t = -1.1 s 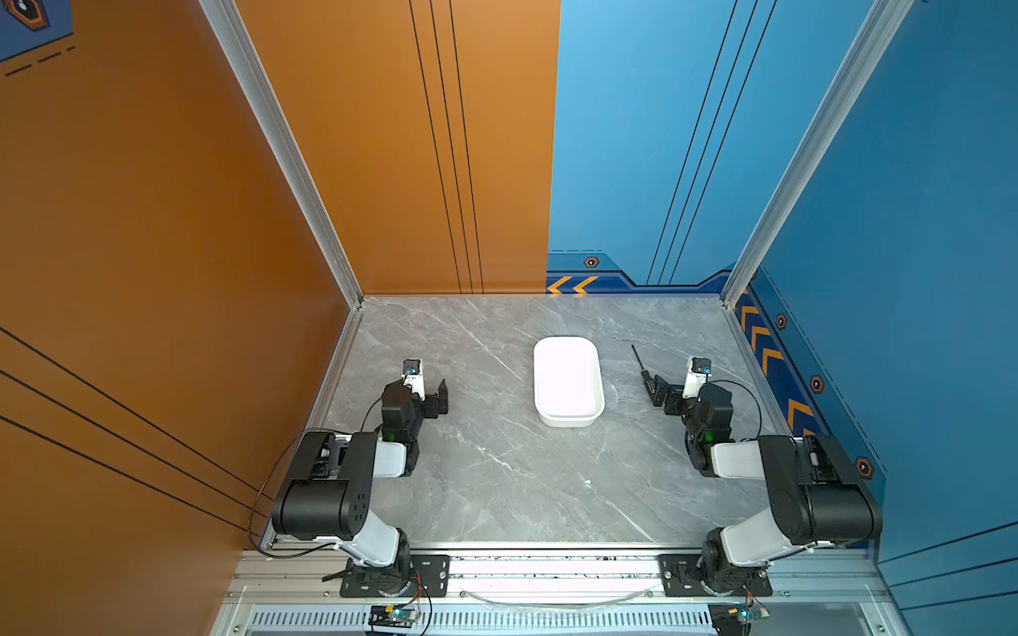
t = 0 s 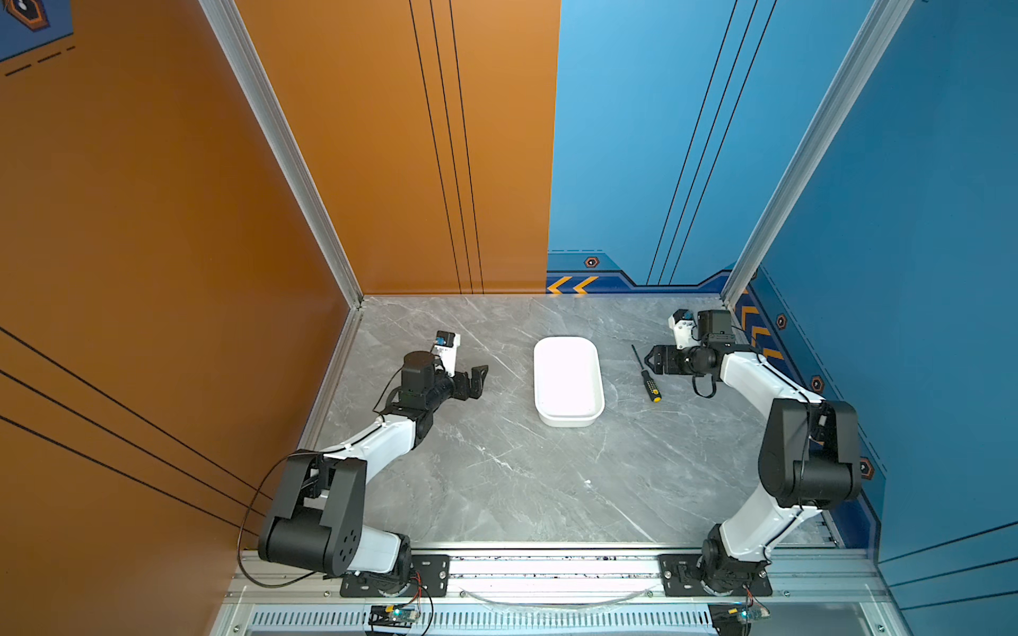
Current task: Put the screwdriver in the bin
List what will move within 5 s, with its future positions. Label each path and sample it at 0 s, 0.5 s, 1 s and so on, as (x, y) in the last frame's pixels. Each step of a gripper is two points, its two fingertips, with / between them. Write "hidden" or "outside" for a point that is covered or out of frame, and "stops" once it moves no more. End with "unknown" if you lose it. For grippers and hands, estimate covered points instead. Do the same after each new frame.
black and yellow screwdriver: (646, 375) (646, 375) (646, 375) (645, 375) (640, 367) (618, 344) (584, 357) (577, 373) (570, 379) stops
left gripper: (487, 367)/(455, 363) (504, 377)/(475, 369) (508, 379)/(480, 371) (511, 382)/(484, 372) (512, 383)/(485, 374) (514, 384)/(487, 374) (517, 387)/(490, 375) (517, 388)/(490, 375) (517, 388)/(490, 376) (517, 390)/(491, 377) (504, 385)/(477, 375)
right gripper: (646, 361)/(665, 351) (638, 383)/(662, 378) (640, 389)/(663, 385) (643, 391)/(660, 388) (641, 384)/(651, 383) (615, 365)/(627, 363) (579, 377)/(591, 376) (572, 390)/(583, 390) (564, 395)/(575, 395) (562, 396)/(576, 396) (587, 389)/(608, 389)

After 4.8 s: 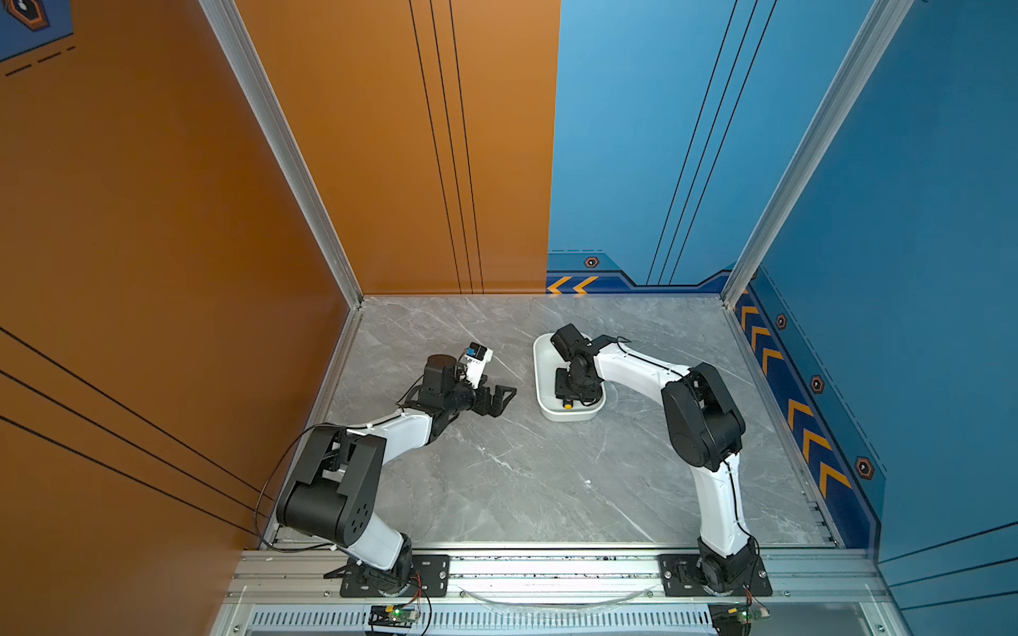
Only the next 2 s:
left gripper: (517, 390)/(491, 377) (486, 378)/(455, 372) (451, 380)/(417, 379) (443, 382)/(408, 382) (442, 382)/(407, 382)
right gripper: (560, 396)/(577, 396) (627, 378)/(652, 378) (661, 384)/(693, 386) stops

